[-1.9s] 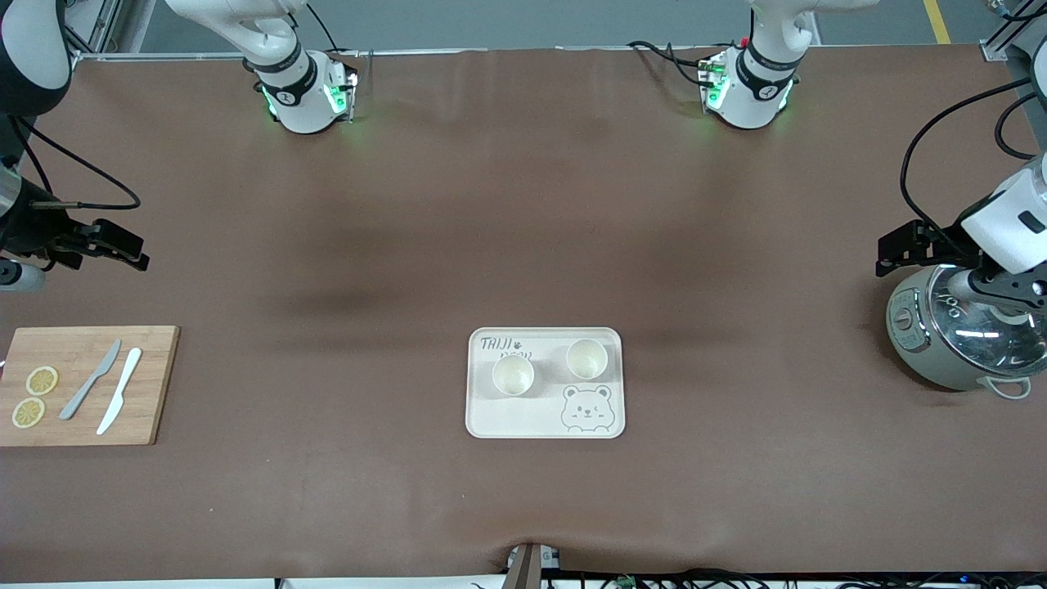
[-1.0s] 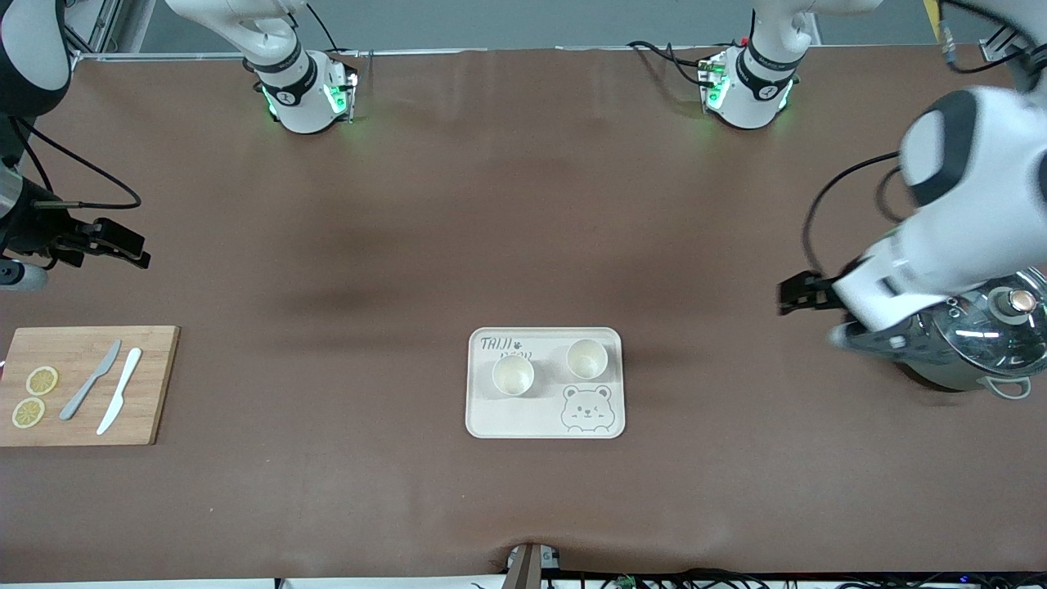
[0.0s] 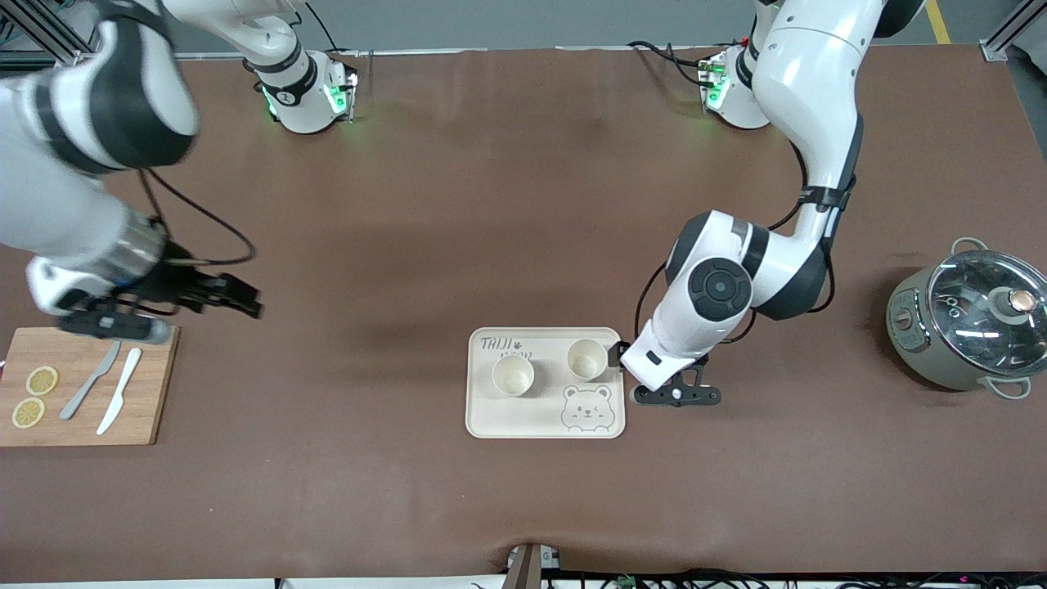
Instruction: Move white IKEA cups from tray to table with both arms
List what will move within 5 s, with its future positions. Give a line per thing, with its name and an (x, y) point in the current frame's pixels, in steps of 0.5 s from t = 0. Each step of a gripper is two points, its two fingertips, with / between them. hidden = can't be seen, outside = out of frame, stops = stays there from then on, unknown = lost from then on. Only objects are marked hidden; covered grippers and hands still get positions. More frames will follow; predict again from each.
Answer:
white cup: (514, 375) (514, 375) (514, 375) (514, 375) (514, 375) (514, 375) (514, 375) (514, 375) (507, 376) (491, 381) (472, 386)
white cup: (587, 358) (587, 358) (587, 358) (587, 358) (587, 358) (590, 359) (611, 368) (658, 368) (724, 349) (736, 325) (748, 301)
robot's left gripper: (623, 367)/(673, 368) (602, 368)/(650, 368) (596, 369)/(642, 369) (583, 375)/(628, 374) (583, 376)/(628, 375) (581, 374)/(616, 369) (603, 376)/(606, 376) (668, 370)/(669, 369) (766, 347)/(768, 347) (793, 314)/(795, 314) (760, 306)/(761, 306)
robot's right gripper: (203, 307)/(255, 311) (370, 340)/(420, 352) (439, 361)/(484, 374) (450, 371)/(495, 382) (459, 366)/(503, 375) (463, 366)/(507, 374) (469, 371)/(512, 379) (472, 375)/(514, 382) (490, 381)/(500, 383) (495, 384)/(496, 384) (454, 391)/(455, 392)

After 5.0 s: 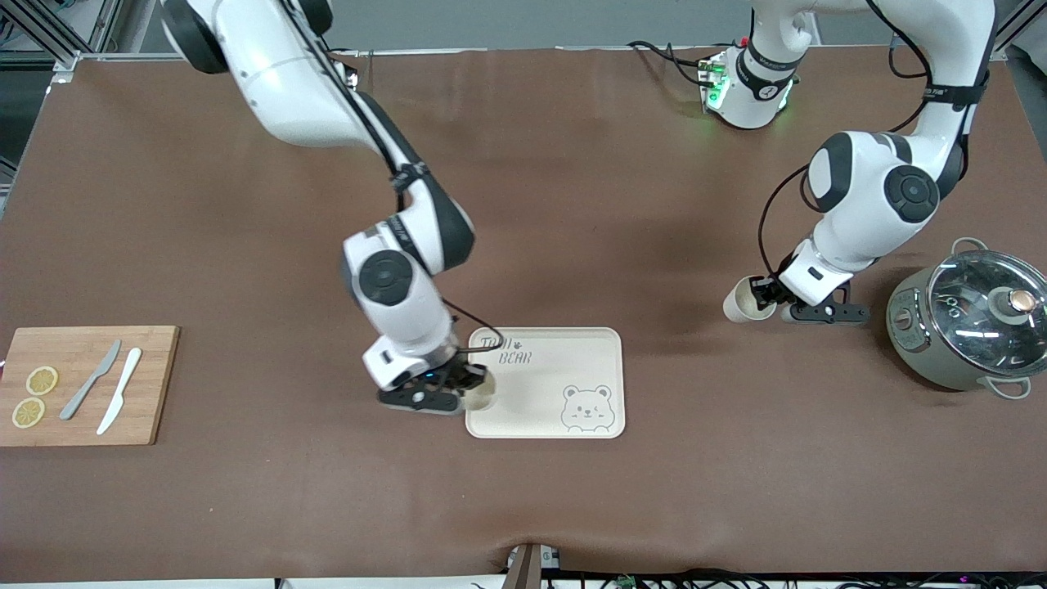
white cup: (474, 386) (326, 377) (252, 352) (255, 362) (259, 371) stops
white cup: (748, 301) (744, 311) (743, 319) stops
robot's left gripper: (760, 306)/(762, 306) (756, 316)/(758, 316) (755, 324)/(756, 324) (752, 329)/(754, 329) (745, 331)/(764, 331) (746, 309)/(790, 310) (788, 295)/(838, 296) (837, 288)/(899, 289) (843, 278)/(909, 280) (856, 262)/(927, 266) (849, 255)/(920, 264)
robot's right gripper: (455, 391)/(457, 391) (307, 384)/(309, 384) (226, 360)/(228, 360) (229, 371)/(231, 370) (242, 378)/(243, 378) (249, 382)/(251, 381) (238, 385)/(260, 378) (204, 391)/(246, 373) (128, 350)/(179, 336) (32, 279)/(97, 274) (28, 278)/(93, 274)

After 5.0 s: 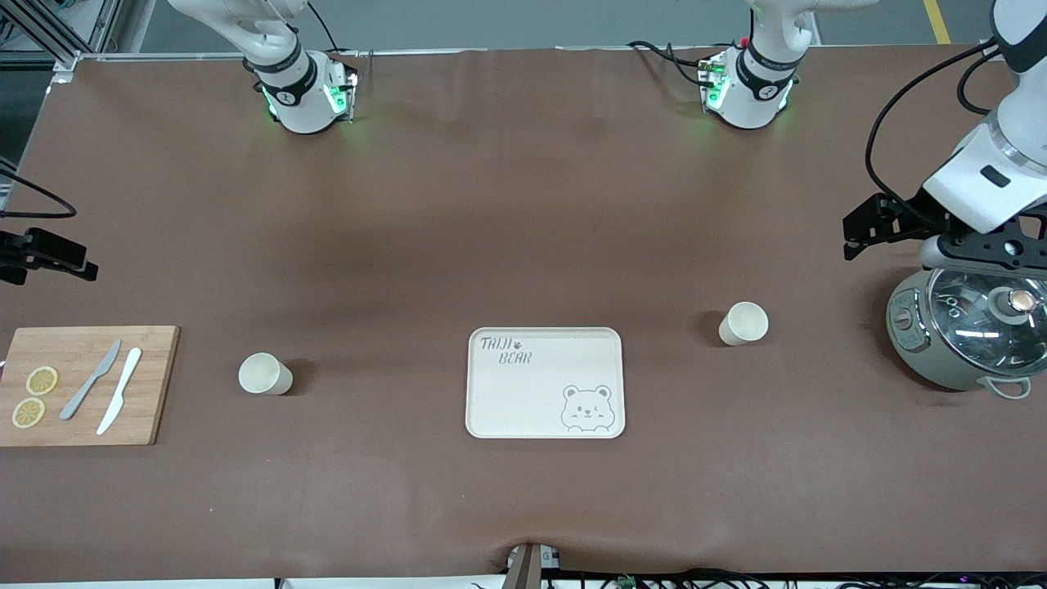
robot's left gripper: (849, 255)/(921, 264) (837, 247)/(907, 259) (833, 231)/(904, 242) (833, 213)/(905, 224) (837, 206)/(907, 213) (847, 211)/(917, 215) (847, 217)/(916, 221) (850, 223)/(920, 226) (885, 244)/(955, 245) (897, 247)/(968, 249) (904, 247)/(975, 251)

